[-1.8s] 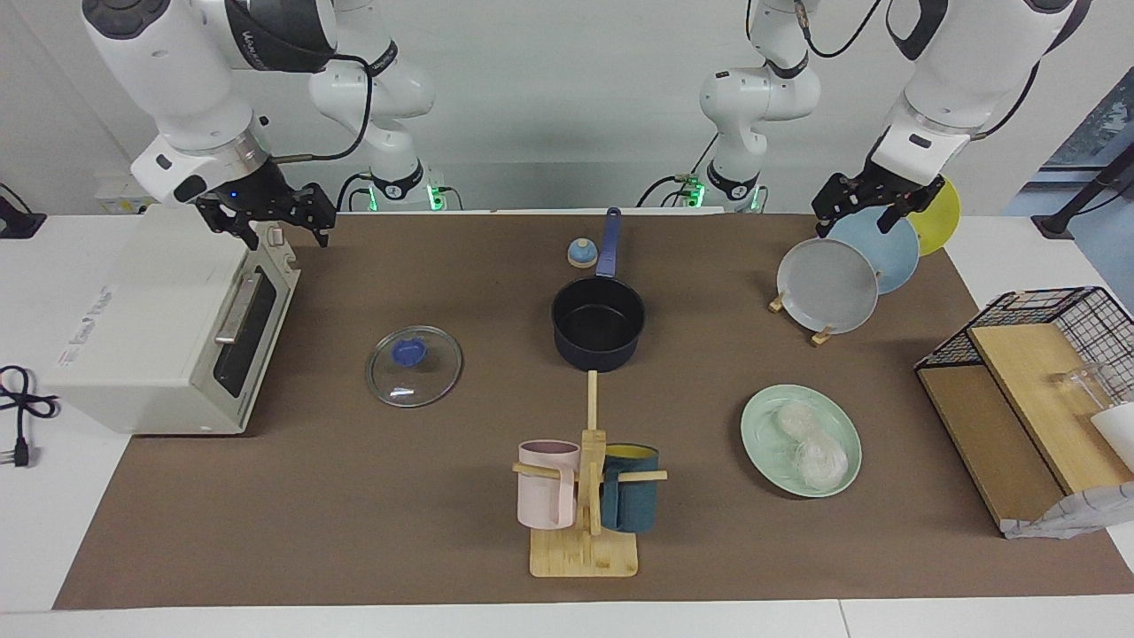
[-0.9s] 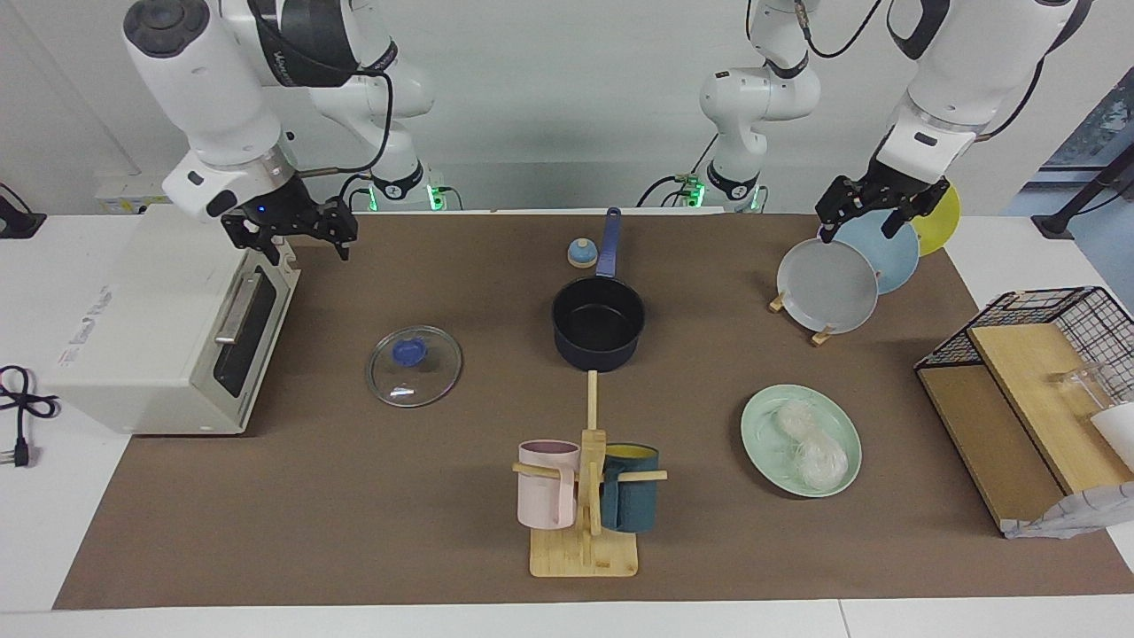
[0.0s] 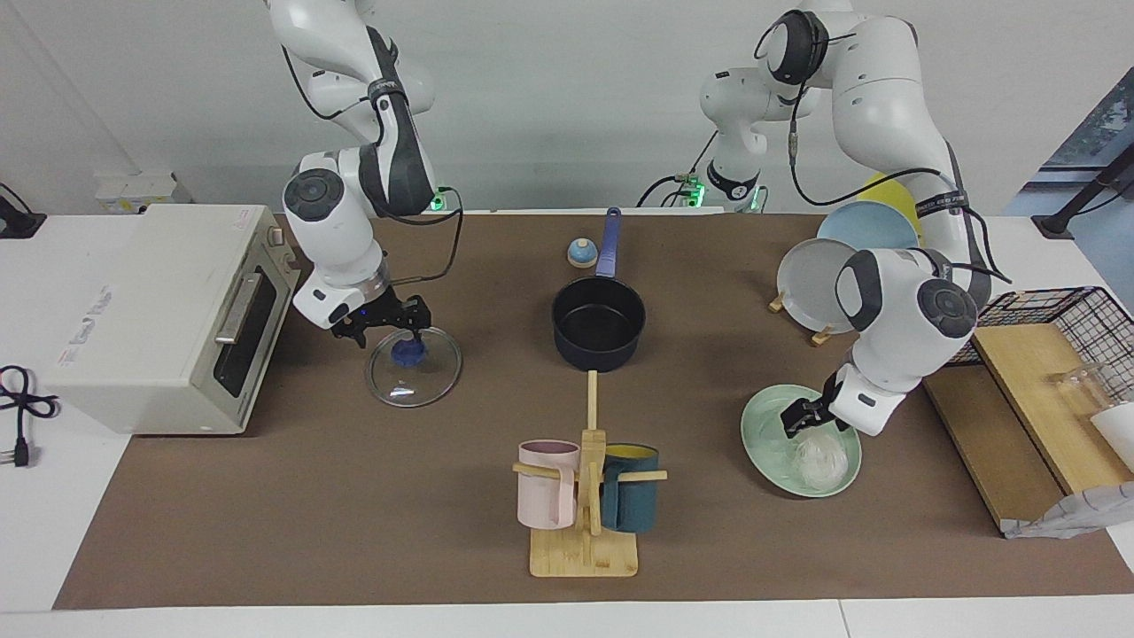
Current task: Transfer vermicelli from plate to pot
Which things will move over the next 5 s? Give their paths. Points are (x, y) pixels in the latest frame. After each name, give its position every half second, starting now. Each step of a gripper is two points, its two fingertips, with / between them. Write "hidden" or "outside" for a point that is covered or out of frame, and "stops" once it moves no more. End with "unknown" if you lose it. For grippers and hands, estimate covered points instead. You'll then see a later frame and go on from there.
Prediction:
white vermicelli bundle: (811, 447) (811, 448) (812, 428) (771, 349) (649, 271) (595, 295) (598, 323) stops
glass lid with blue knob: (413, 365) (413, 365) (413, 365) (413, 365) (413, 365) (412, 366) (414, 369) (427, 366) (472, 349) (546, 323) (593, 316)
robot's left gripper: (794, 435)/(841, 428) (789, 445)/(834, 438) (804, 444)/(818, 443) (771, 337)/(786, 335) (624, 249)/(639, 248) (582, 289)/(596, 288) (584, 320)/(598, 318) (592, 331)/(606, 330) (658, 315)/(707, 307) (798, 262)/(854, 261) (810, 250)/(865, 248)
robot's right gripper: (365, 344)/(417, 339) (382, 347)/(431, 341) (383, 352)/(431, 345) (387, 357)/(431, 349) (393, 358)/(426, 351) (392, 358)/(426, 351) (392, 359)/(426, 352) (404, 357)/(439, 349) (438, 337)/(474, 331) (533, 306)/(570, 305) (583, 300)/(617, 300)

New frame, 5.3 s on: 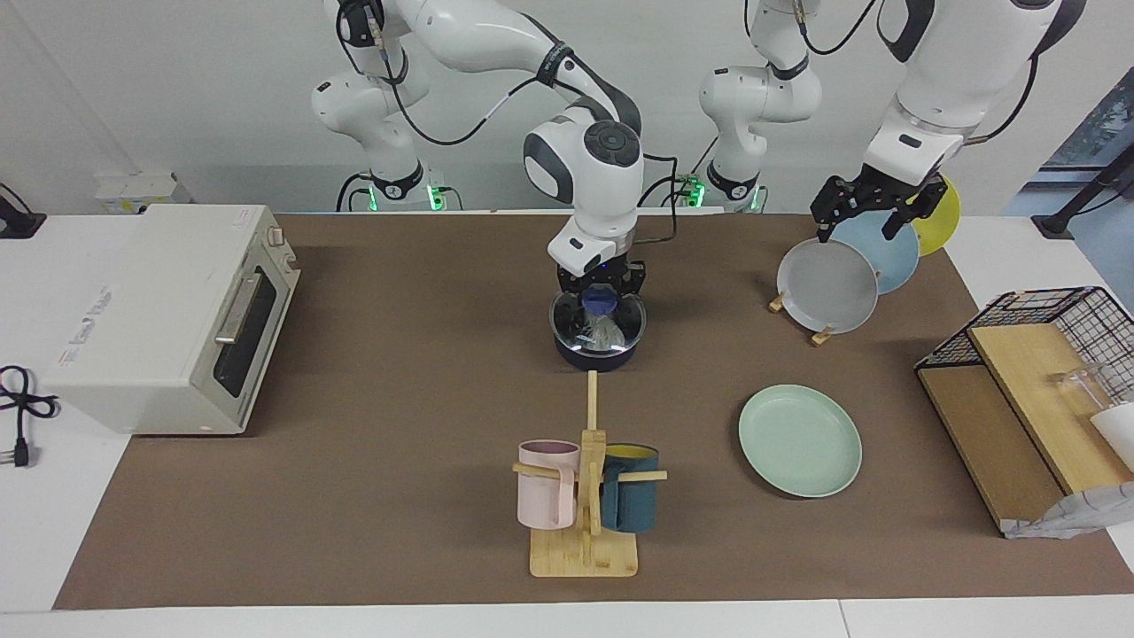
robot's left gripper: (826, 238)/(887, 235) (815, 247)/(875, 243) (816, 255)/(876, 252) (816, 256)/(876, 253) (816, 256)/(875, 253) (813, 256)/(872, 253) (814, 256)/(873, 253) (820, 256)/(879, 253) stops
robot's right gripper: (581, 304)/(615, 305) (583, 304)/(617, 305) (583, 303)/(617, 305) (584, 301)/(618, 303) (578, 298)/(612, 301) (579, 298)/(613, 301) (583, 295)/(616, 299) (583, 297)/(618, 301) (553, 305)/(603, 310) (402, 290)/(461, 292) (272, 246)/(338, 245)

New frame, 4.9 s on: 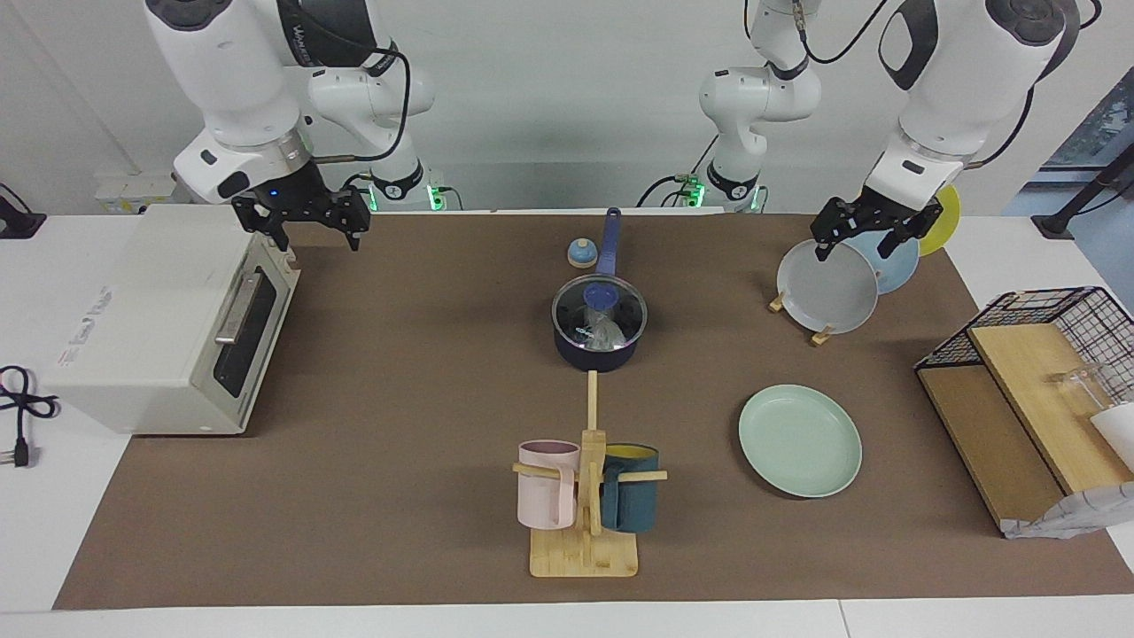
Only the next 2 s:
robot's right gripper: (288, 247)/(353, 247) (262, 245)/(326, 244) (263, 245)/(326, 243) (249, 244)/(312, 244) (250, 244)/(313, 244)

